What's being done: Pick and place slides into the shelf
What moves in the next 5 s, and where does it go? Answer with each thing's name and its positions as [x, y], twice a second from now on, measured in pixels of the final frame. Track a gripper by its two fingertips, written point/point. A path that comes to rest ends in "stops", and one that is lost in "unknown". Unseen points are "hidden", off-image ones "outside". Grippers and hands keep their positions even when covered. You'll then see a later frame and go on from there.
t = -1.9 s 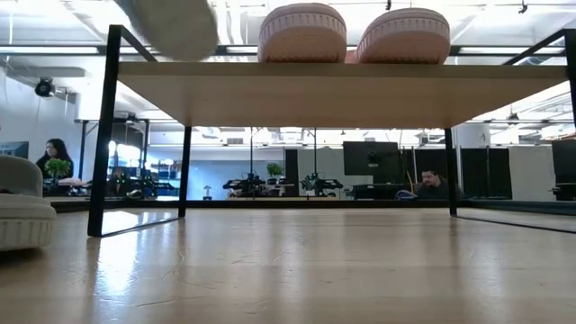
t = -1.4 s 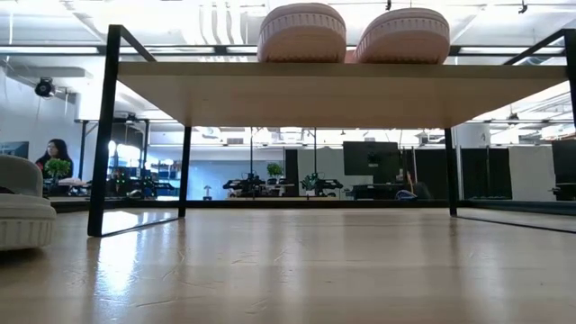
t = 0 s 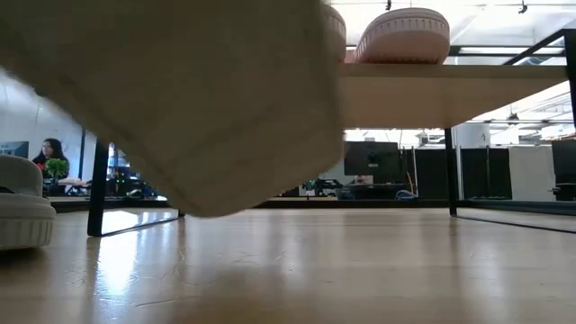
white slide sandal: [176, 81] [202, 123] [325, 238] stops
pink slide sandal: [302, 36] [303, 39] [303, 41] [282, 25] stops
left gripper: outside [239, 121]/[266, 121] [277, 155]/[288, 155] outside outside outside outside outside outside outside outside

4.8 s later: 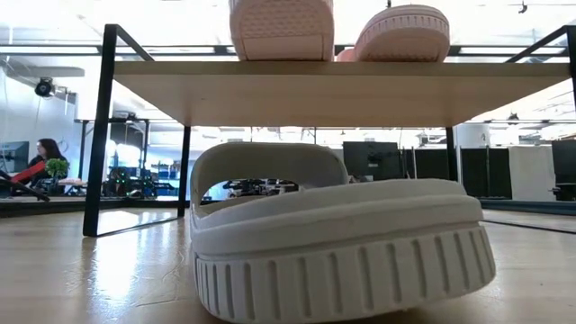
white slide sandal: hidden hidden [560, 14] [517, 81] [522, 192] [526, 216] stops
left gripper: outside outside outside [477, 86]/[500, 76] [488, 50]/[505, 42] outside outside outside outside outside outside

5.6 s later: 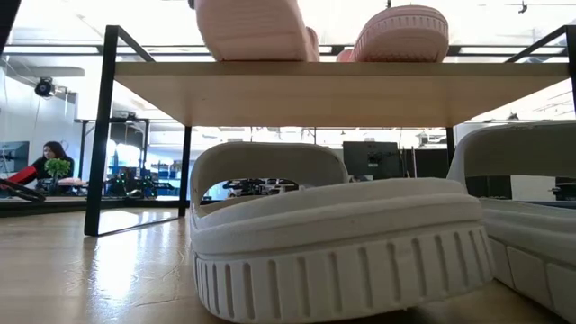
pink slide sandal: [256, 27] [253, 27] [253, 27] [263, 30] [273, 33] [279, 35] stops
pink slide sandal: [398, 37] [398, 37] [398, 37] [398, 37] [398, 37] [398, 37] [398, 37] [391, 37] [384, 37] stops
right gripper: outside outside outside outside outside outside [432, 43]/[439, 43] [433, 49]/[440, 50] [435, 55]/[441, 56] outside outside

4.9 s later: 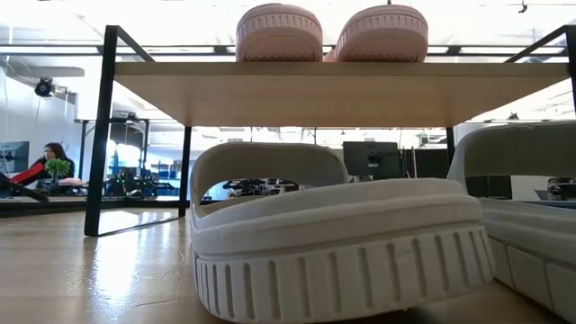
white slide sandal: [329, 238] [329, 238] [254, 225] [209, 218] [209, 218] [209, 218] [208, 218] [216, 216] [271, 210] [282, 209] [276, 208]
white slide sandal: [526, 216] [526, 216] [526, 216] [526, 216] [526, 216] [511, 220] [472, 226] [440, 224] [457, 220] [461, 219] [445, 216]
left gripper: outside [126, 81]/[136, 72] [216, 150]/[226, 143] [237, 130]/[251, 120] [187, 39]/[207, 22] outside outside outside [190, 254]/[200, 243] [118, 223]/[137, 206] [86, 201]/[110, 182]
right gripper: outside outside outside outside outside outside [545, 211]/[556, 214] [495, 209]/[506, 212] outside [540, 212]/[551, 214] [511, 212]/[522, 215]

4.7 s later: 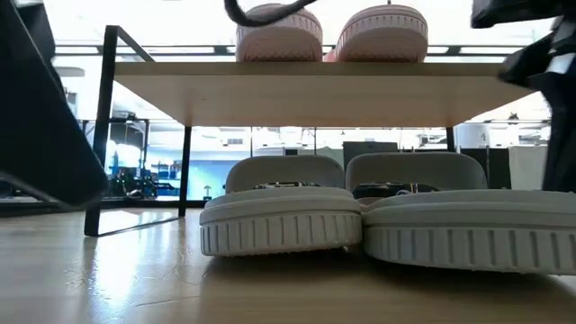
white slide sandal: [282, 209] [273, 208] [269, 208] [269, 208] [268, 208] [267, 208] [266, 208] [266, 208] [269, 206] [273, 204] [274, 203]
white slide sandal: [461, 219] [434, 214] [423, 212] [423, 212] [417, 210] [388, 204] [382, 202] stops
pink slide sandal: [381, 37] [374, 46] stops
left gripper: [83, 207]/[106, 187] [88, 197]/[113, 178] [90, 193]/[115, 175] [50, 107]/[76, 88] [10, 87]/[28, 75] [35, 61]/[52, 46] [228, 122]/[246, 105] [294, 147]/[315, 124] [303, 176]/[320, 158] [308, 209]/[319, 200] outside
right gripper: [540, 212]/[551, 214] [492, 212]/[503, 215] outside outside [465, 212]/[482, 223] [439, 178]/[452, 192] outside outside outside outside outside

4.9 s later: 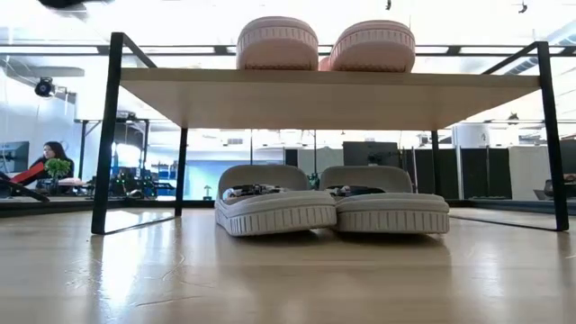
left gripper: outside outside outside outside outside [47, 14]/[58, 12] [250, 137]/[261, 128] [296, 175]/[305, 166] [297, 195]/[307, 188] [278, 209]/[289, 201] [291, 136]/[299, 131]
right gripper: outside [551, 34]/[562, 44] [400, 167]/[412, 181] [400, 238]/[413, 249] [377, 206]/[387, 214] outside outside outside outside outside outside

